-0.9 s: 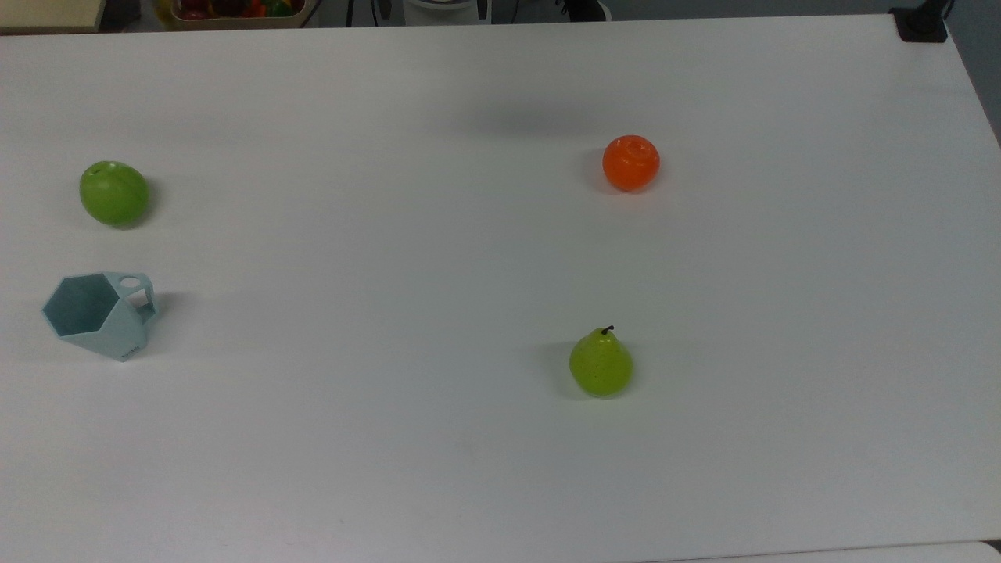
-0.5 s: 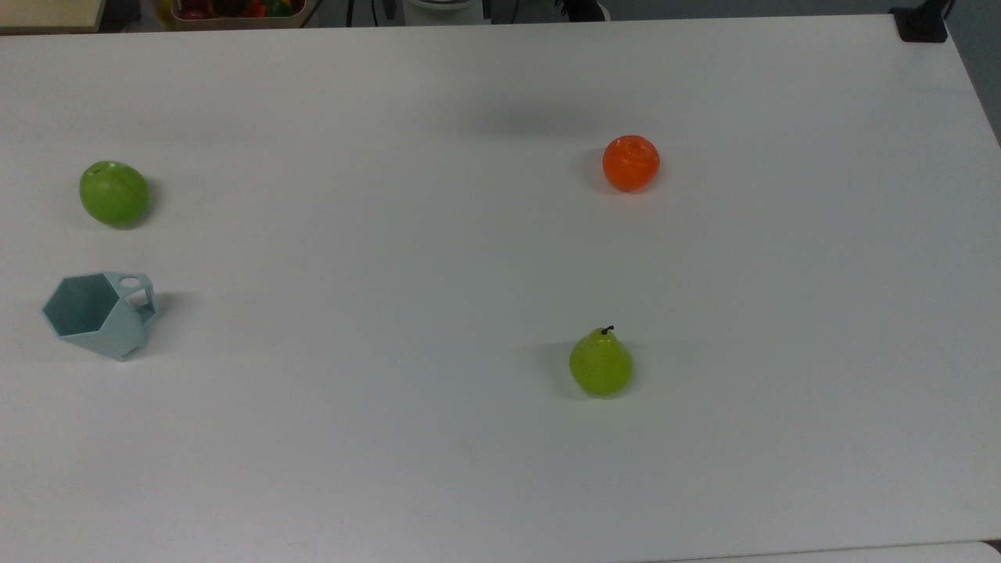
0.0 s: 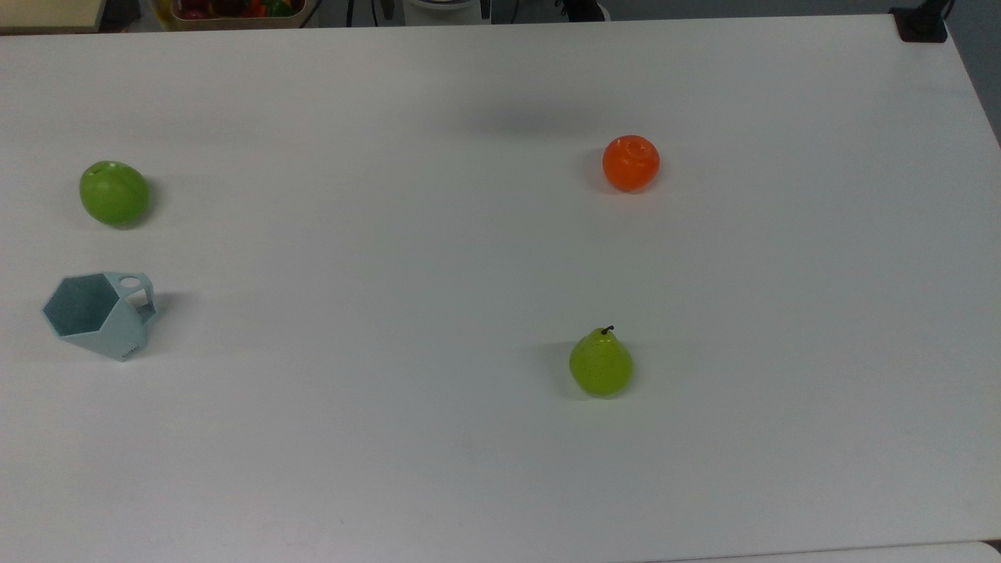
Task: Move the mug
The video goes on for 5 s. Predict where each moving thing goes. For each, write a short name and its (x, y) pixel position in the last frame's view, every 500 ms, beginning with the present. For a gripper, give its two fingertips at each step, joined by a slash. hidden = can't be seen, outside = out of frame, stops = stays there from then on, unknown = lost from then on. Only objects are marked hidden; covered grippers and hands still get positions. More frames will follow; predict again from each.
gripper: (393, 14)/(481, 13) (379, 24)/(466, 25) (259, 55)/(339, 76) (141, 97)/(202, 136) (139, 180)/(185, 222) (121, 223)/(156, 264) (117, 248)/(148, 289) (124, 275)/(153, 315) (138, 297)/(161, 326) (146, 307)/(157, 322) (145, 309)/(154, 321)

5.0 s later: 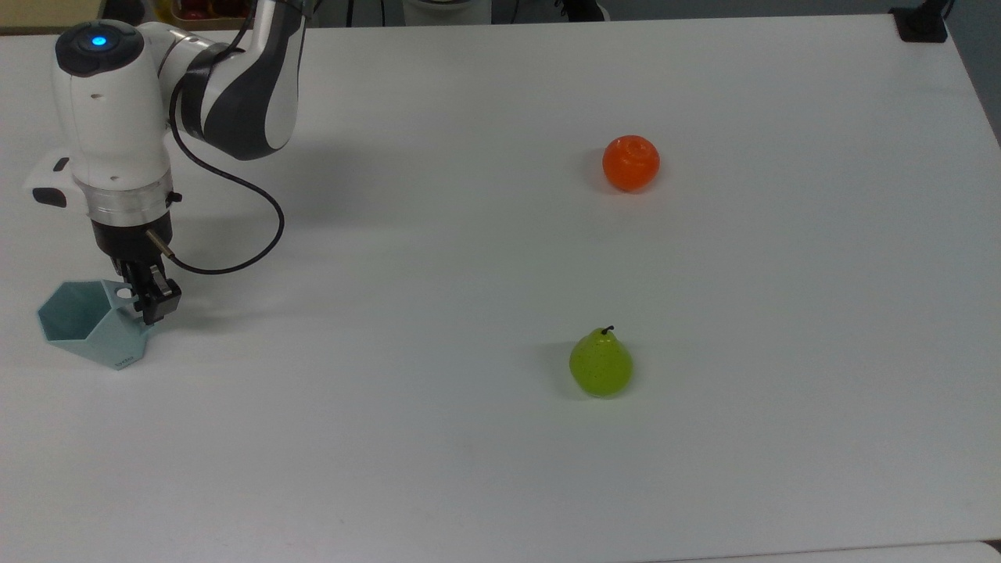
light blue hexagonal mug: (95, 322) (97, 324) (100, 332) (132, 298) (274, 182) (374, 102) (389, 91) (363, 126) (347, 157) stops
gripper: (145, 309)/(154, 321) (145, 310)/(155, 321) (147, 317)/(159, 328) (182, 283)/(197, 294) (302, 150)/(323, 156) (390, 66)/(411, 66) (388, 66)/(406, 63) (357, 116)/(375, 114) (349, 137)/(366, 135) (347, 137)/(370, 135) (328, 123)/(391, 117)

